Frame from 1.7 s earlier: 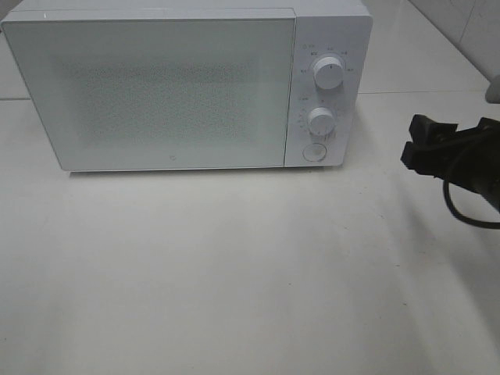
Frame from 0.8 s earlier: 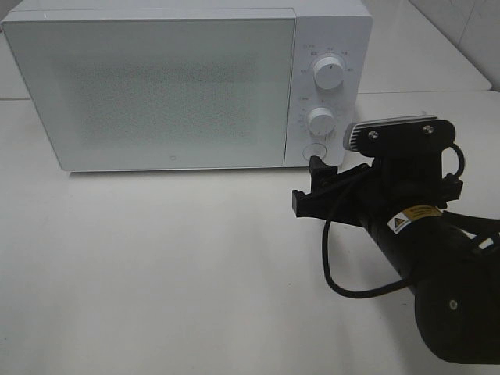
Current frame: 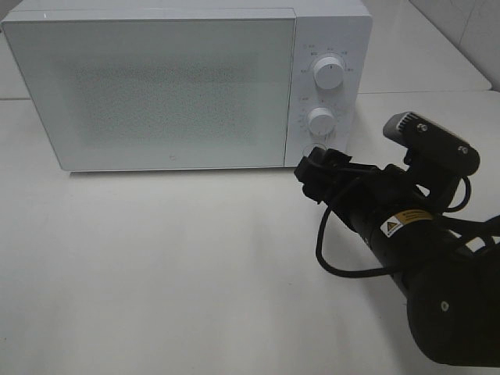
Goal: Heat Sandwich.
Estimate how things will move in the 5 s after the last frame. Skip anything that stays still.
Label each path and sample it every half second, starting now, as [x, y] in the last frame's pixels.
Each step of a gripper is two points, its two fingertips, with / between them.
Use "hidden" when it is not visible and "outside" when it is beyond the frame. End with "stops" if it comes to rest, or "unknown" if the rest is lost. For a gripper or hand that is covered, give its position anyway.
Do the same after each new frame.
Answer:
black robot gripper: [312, 150]/[318, 154] [329, 147]/[331, 153] [328, 162]/[328, 169] [321, 182]/[321, 189] [316, 171]/[316, 178] [312, 160]/[312, 166] [309, 149]/[309, 156] [309, 147]/[309, 154] stops

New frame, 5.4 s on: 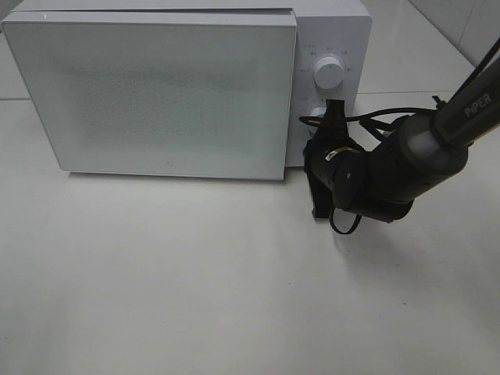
white microwave door: [157, 98] [127, 129] [97, 160] [73, 184] stops
black robot gripper: [310, 145]/[310, 152] [310, 145]/[310, 152] [310, 145]/[310, 152] [311, 145]/[311, 152] [311, 158]/[311, 164] [309, 170]/[310, 176] [313, 201]/[315, 207] [331, 215]/[338, 215] [351, 207]/[362, 203] [371, 195]/[385, 187] [371, 206]/[388, 192]

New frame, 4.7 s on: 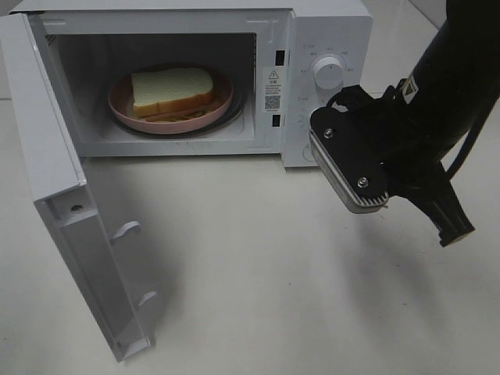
black robot gripper: [379, 190]/[395, 181] [366, 217]/[383, 200] [333, 213]/[350, 193] [288, 187]/[302, 171] [252, 169]/[265, 154] [231, 162]/[243, 147] [211, 155]/[221, 140] [192, 151]/[202, 135] [181, 152]/[193, 135] [184, 145]/[194, 129] [189, 137]/[194, 123]

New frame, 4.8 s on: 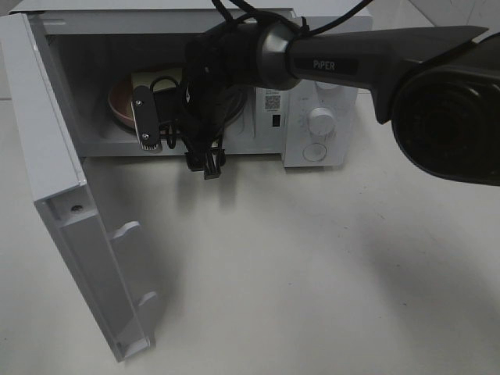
pink plate with sandwich: [170, 99] [175, 102] [176, 106] [166, 114] [170, 116] [173, 118] [197, 137] [235, 160] [281, 172] [336, 174] [393, 174]
black robot gripper: [187, 138]/[195, 122] [190, 136]/[194, 125] [193, 135]/[194, 128] [197, 138]/[198, 131] [205, 143]/[205, 135] [213, 147]/[212, 139] [243, 171]/[240, 162] [291, 204]/[287, 195] [344, 237]/[335, 222] [400, 252]/[389, 232] [453, 260]/[440, 237]

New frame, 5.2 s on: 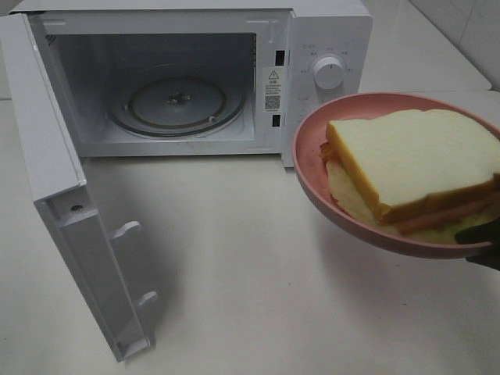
pink plate with sandwich: [415, 174] [471, 160] [498, 147] hidden hidden hidden hidden hidden [498, 264] stops
black robot gripper: [466, 259]/[455, 237] outside outside outside outside outside outside [488, 277]/[495, 270] [478, 286]/[485, 279] [466, 293]/[474, 285] [457, 292]/[465, 284]

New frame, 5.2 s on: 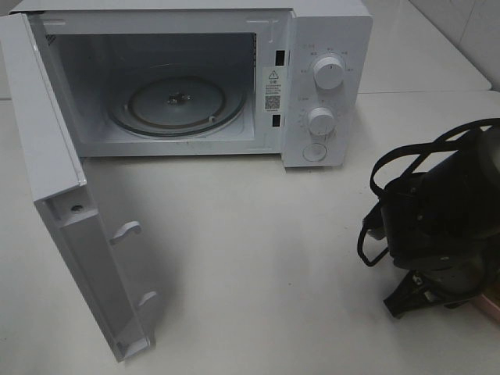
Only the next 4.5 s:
black robot gripper: [453, 292]/[461, 284] [435, 309]/[467, 280] [433, 305]/[470, 274] [441, 288]/[479, 259] [457, 284]/[493, 255] outside outside outside outside outside

